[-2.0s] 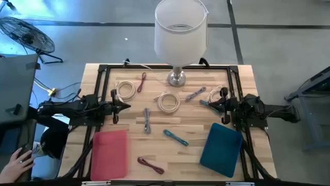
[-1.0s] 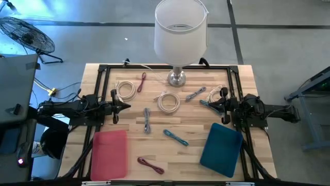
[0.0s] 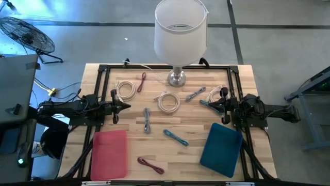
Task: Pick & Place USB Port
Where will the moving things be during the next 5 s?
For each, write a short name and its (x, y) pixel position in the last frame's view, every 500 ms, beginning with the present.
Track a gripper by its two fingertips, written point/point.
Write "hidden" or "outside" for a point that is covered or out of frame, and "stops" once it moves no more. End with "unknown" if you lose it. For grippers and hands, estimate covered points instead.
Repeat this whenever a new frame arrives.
robot's right gripper: (208, 104)/(208, 104) (208, 105)/(208, 104) (210, 100)/(210, 100) (214, 100)/(214, 100) (211, 91)/(213, 87) (217, 92)/(218, 88) (222, 98)/(223, 94) (222, 105)/(222, 101) (220, 105)/(220, 101) (220, 106)/(220, 102) (217, 106)/(217, 102)

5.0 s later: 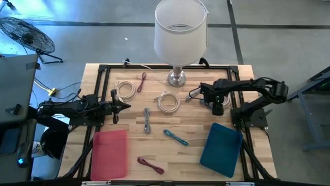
white coiled cable: (218, 97) (213, 96) (212, 98) (210, 101) (210, 108) (214, 136) (214, 150) (216, 156) (219, 158) (219, 157) (225, 156)
robot's right gripper: (217, 106)/(217, 102) (218, 101)/(218, 100) (222, 96)/(222, 96) (217, 95)/(217, 95) (213, 121)/(213, 121) (220, 149)/(220, 149) (220, 163)/(220, 163) (223, 165)/(223, 165) (227, 171)/(227, 171) (218, 164)/(218, 164) (227, 167)/(227, 167)

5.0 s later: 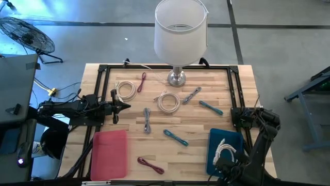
teal bundled cable: (211, 107) (211, 107) (211, 107) (211, 107) (211, 107) (211, 107) (211, 107) (211, 107) (211, 107) (210, 109) (196, 107)
robot's right gripper: (227, 167)/(227, 167) (223, 168)/(225, 166) (218, 165)/(221, 159) (196, 139)/(199, 133) (193, 114)/(194, 109) (202, 104)/(204, 98) (208, 105)/(211, 101) (208, 107)/(212, 103) (207, 110)/(210, 106) (208, 108)/(208, 108) (194, 107)/(194, 107)

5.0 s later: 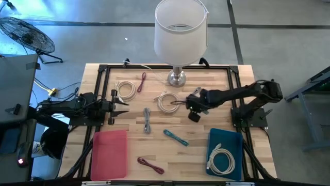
teal bundled cable: (196, 107) (176, 114) (171, 117) (166, 120) (165, 121) (164, 122) (163, 123) (152, 122) (129, 121) (119, 133) (110, 143)
robot's left gripper: (130, 105)/(129, 111) (133, 105)/(132, 113) (140, 110)/(138, 118) (149, 113)/(146, 121) (157, 118)/(153, 125) (159, 125)/(155, 131) (158, 127)/(158, 127) (153, 123)/(153, 123) (134, 122)/(134, 122) (124, 135)/(123, 135) (116, 147)/(116, 147)
robot's right gripper: (194, 107)/(194, 107) (170, 114)/(170, 113) (161, 120)/(161, 120) (159, 120)/(159, 119) (159, 122)/(159, 121) (159, 122)/(159, 121) (159, 123)/(159, 120) (161, 122)/(161, 115) stops

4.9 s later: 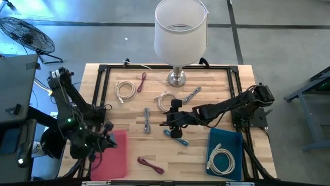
teal bundled cable: (109, 142) (114, 148) (118, 153) (118, 158) stops
robot's left gripper: (117, 146)/(117, 146) (113, 152)/(113, 152) (117, 150)/(115, 153) (123, 132)/(121, 135) (126, 114)/(126, 118) (128, 103)/(129, 107) stops
robot's right gripper: (163, 122)/(163, 115) (163, 122)/(163, 115) (163, 123)/(163, 115) (165, 114)/(166, 107) (170, 113)/(170, 106) (172, 111)/(172, 105) (180, 104)/(180, 98) (189, 101)/(189, 95) stops

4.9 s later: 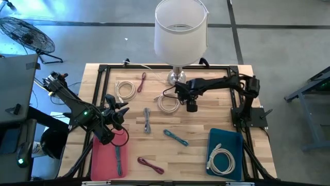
gray bundled cable: (192, 95) (193, 96) (199, 100) (188, 110) (180, 116) (171, 123) (166, 126) (163, 126) (162, 125) (160, 123) (136, 128)
robot's left gripper: (128, 103)/(129, 107) (128, 103)/(129, 108) (130, 104)/(131, 108) (131, 107)/(132, 111) (141, 111)/(141, 116) (154, 120)/(152, 125) (160, 125)/(158, 130) (159, 130)/(156, 134) (159, 130)/(158, 131) (158, 127)/(158, 128) (141, 121)/(141, 121)
robot's right gripper: (189, 102)/(189, 96) (190, 101)/(190, 99) (194, 101)/(194, 100) (182, 110)/(182, 110) (171, 126)/(171, 126) (167, 127)/(167, 127) (164, 130)/(164, 130) (161, 128)/(161, 128) (160, 126)/(160, 126) (161, 124)/(160, 120) (166, 118)/(166, 113)

